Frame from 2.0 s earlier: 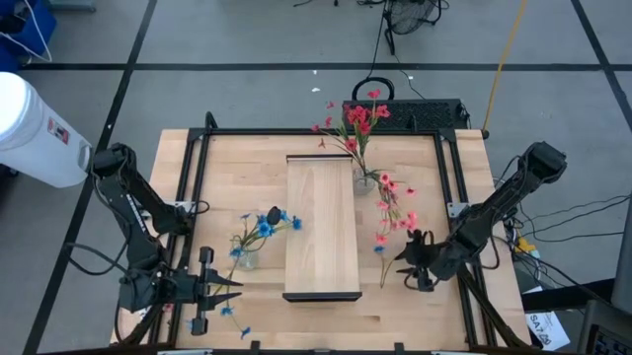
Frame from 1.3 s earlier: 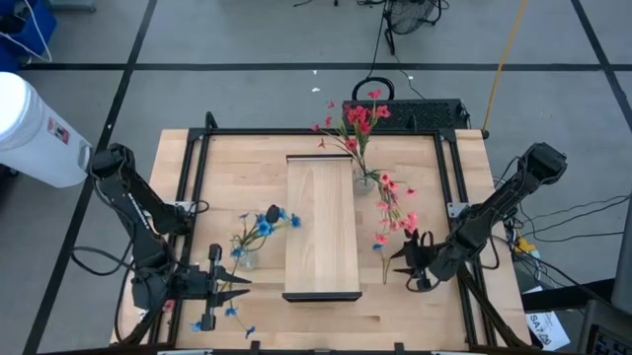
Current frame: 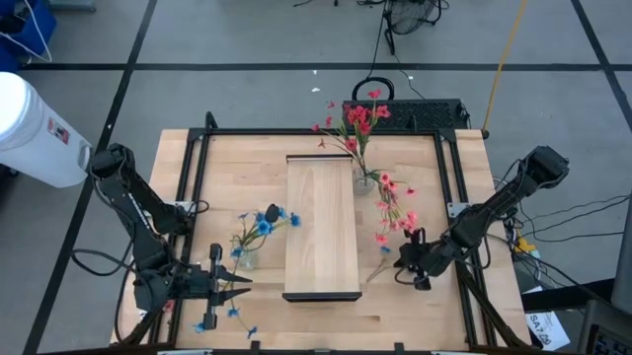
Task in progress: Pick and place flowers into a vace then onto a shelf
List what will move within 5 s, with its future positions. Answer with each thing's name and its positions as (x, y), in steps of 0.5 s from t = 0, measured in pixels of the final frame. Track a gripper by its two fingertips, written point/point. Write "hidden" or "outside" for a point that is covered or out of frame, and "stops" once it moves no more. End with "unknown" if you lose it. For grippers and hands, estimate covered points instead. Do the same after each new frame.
blue flower stem: (385, 265) (380, 288) (375, 311) (365, 286) (340, 265) (307, 248) (286, 250) (269, 248) (252, 246) stops
robot's left gripper: (252, 281)/(252, 288) (251, 275)/(252, 282) (226, 285)/(225, 293) (217, 267)/(213, 274) (215, 259)/(212, 265) (215, 250)/(213, 257) stops
robot's right gripper: (394, 268)/(394, 268) (390, 291)/(390, 291) (384, 307)/(384, 307) (374, 294)/(374, 294) (352, 251)/(352, 251) (315, 246)/(315, 246) (287, 243)/(287, 243) (273, 241)/(273, 241) (263, 241)/(263, 241) (257, 236)/(257, 236) (261, 244)/(261, 244)

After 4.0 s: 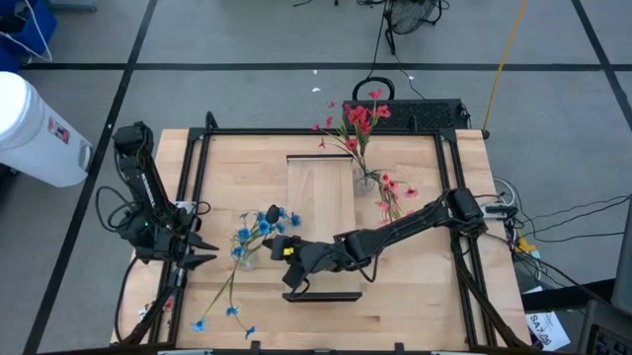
robot's left gripper: (217, 249)/(216, 256) (217, 250)/(216, 256) (218, 251)/(216, 258) (218, 251)/(216, 258) (222, 246)/(220, 252) (223, 251)/(222, 257) (223, 253)/(221, 260) (231, 251)/(230, 257) (239, 251)/(237, 258) (244, 250)/(242, 256) (244, 253)/(243, 253)

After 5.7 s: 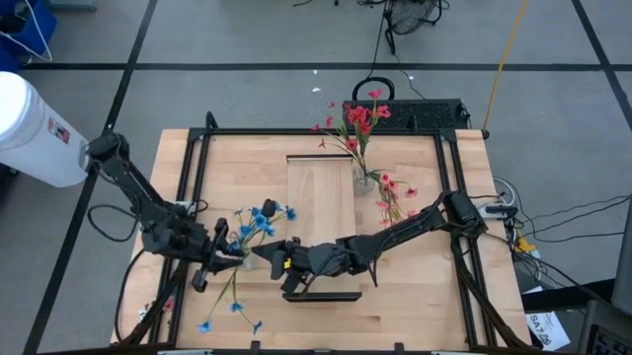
robot's left gripper: (246, 255)/(243, 261) (248, 255)/(248, 256) (243, 254)/(243, 254) (239, 255)/(239, 255) (242, 246)/(242, 246) (242, 249)/(242, 249) (241, 261)/(241, 262) (242, 259)/(238, 270) (243, 256)/(236, 276) (238, 254)/(233, 272) (224, 261)/(217, 280)
robot's right gripper: (253, 247)/(253, 247) (253, 245)/(253, 245) (255, 245)/(254, 245) (260, 231)/(258, 228) (261, 227)/(261, 222) (261, 227)/(261, 222) (261, 223)/(261, 218) (261, 222)/(261, 217) (261, 222)/(261, 217) (262, 221)/(262, 216) (265, 218)/(265, 213)

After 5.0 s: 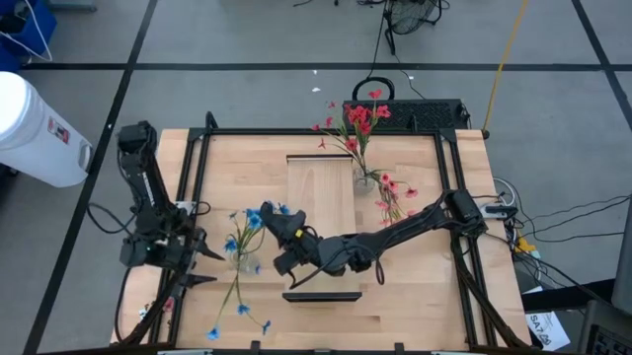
robot's left gripper: (224, 261)/(217, 280) (207, 248)/(200, 269) (203, 230)/(194, 249) (202, 235)/(194, 254) stops
robot's right gripper: (265, 218)/(265, 213) (287, 227)/(288, 215) (342, 233)/(341, 220) (381, 240)/(377, 228) (378, 230)/(376, 220) (395, 271)/(391, 263) (402, 278)/(398, 272) (392, 240)/(393, 233) (388, 218)/(391, 212) (381, 203)/(385, 197) (373, 195)/(378, 186)

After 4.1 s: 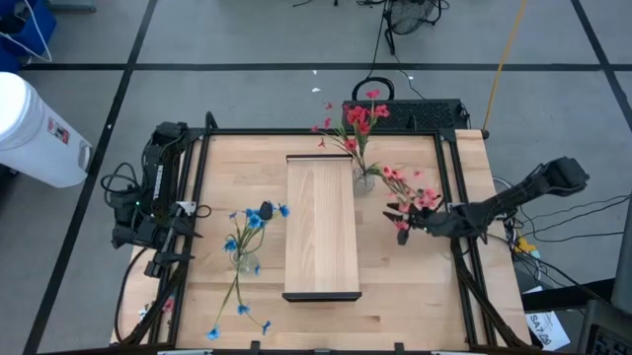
robot's right gripper: (386, 213)/(389, 207) (380, 200)/(383, 194) (371, 193)/(377, 183) (361, 184)/(369, 172) (358, 182)/(367, 170) (359, 179)/(367, 167) (360, 176)/(368, 164) (359, 177)/(366, 165) (354, 173)/(361, 161) stops

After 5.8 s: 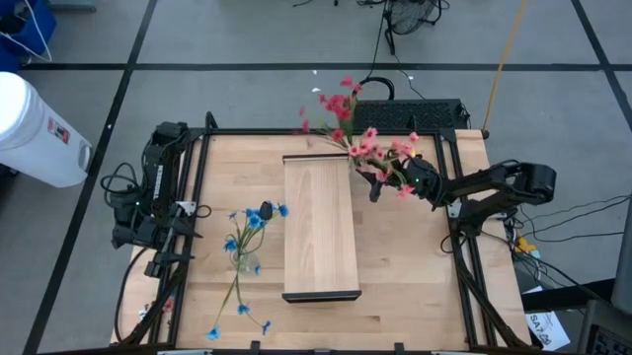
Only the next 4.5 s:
glass vase with pink flowers: (359, 149) (364, 146) (374, 143) (367, 136) (351, 140) (347, 144) (343, 146) stops
robot's right gripper: (356, 166)/(360, 159) (362, 165)/(366, 157) (369, 160)/(373, 152) (360, 155)/(363, 147) (344, 160)/(347, 151) (340, 163)/(343, 155) (340, 164)/(343, 155) (334, 163)/(337, 154) stops

